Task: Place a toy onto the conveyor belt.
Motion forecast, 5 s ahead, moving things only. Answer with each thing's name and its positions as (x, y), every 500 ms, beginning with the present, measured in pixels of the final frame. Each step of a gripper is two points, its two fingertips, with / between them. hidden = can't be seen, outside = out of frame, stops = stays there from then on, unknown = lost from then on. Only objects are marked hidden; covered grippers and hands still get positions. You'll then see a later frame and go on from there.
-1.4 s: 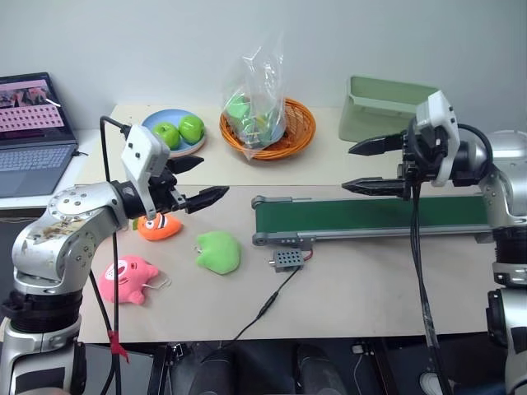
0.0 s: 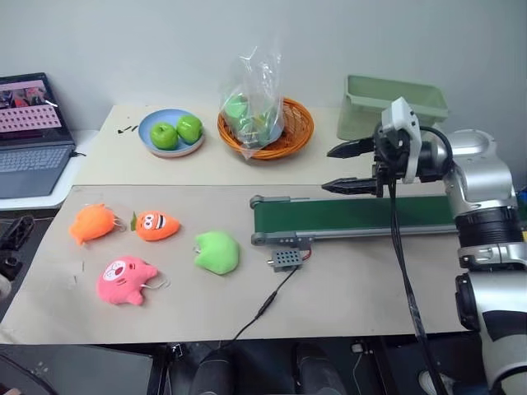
orange plush toy: (95, 222) (95, 222) (95, 222) (95, 222) (92, 219) (76, 179) (138, 177) (220, 187) (287, 202) (316, 204) (344, 207)
left gripper: (31, 216)/(21, 263) (48, 233)/(55, 267) (73, 231)/(82, 258) (86, 216)/(94, 243) (86, 219)/(92, 232) (83, 183)/(104, 199) (143, 179)/(157, 196) (218, 186)/(221, 202) (281, 198)/(274, 216) (264, 190)/(265, 217) (248, 181)/(255, 217)
right gripper: (326, 155)/(321, 187) (327, 154)/(323, 187) (325, 154)/(326, 190) (330, 155)/(333, 192) (334, 152)/(336, 189) (334, 150)/(332, 186) (338, 152)/(333, 187) (343, 154)/(335, 188) (348, 154)/(337, 188) (353, 152)/(342, 185) (359, 150)/(347, 182)

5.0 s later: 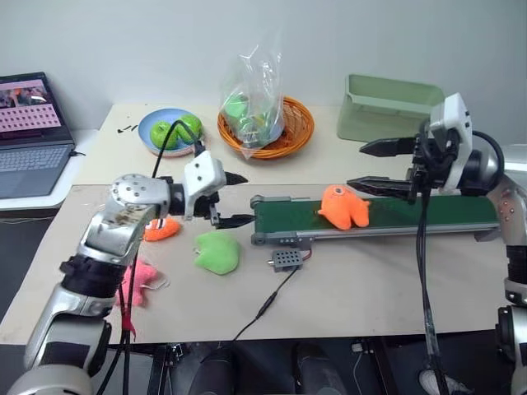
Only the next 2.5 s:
orange plush toy: (344, 207) (390, 207) (433, 205) (472, 203) hidden hidden
left gripper: (248, 181)/(255, 217) (216, 167)/(236, 197) (211, 133)/(239, 164) (223, 136)/(248, 168) (233, 150)/(254, 182) (233, 154)/(254, 185)
right gripper: (359, 150)/(347, 182) (354, 147)/(343, 179) (348, 143)/(337, 175) stops

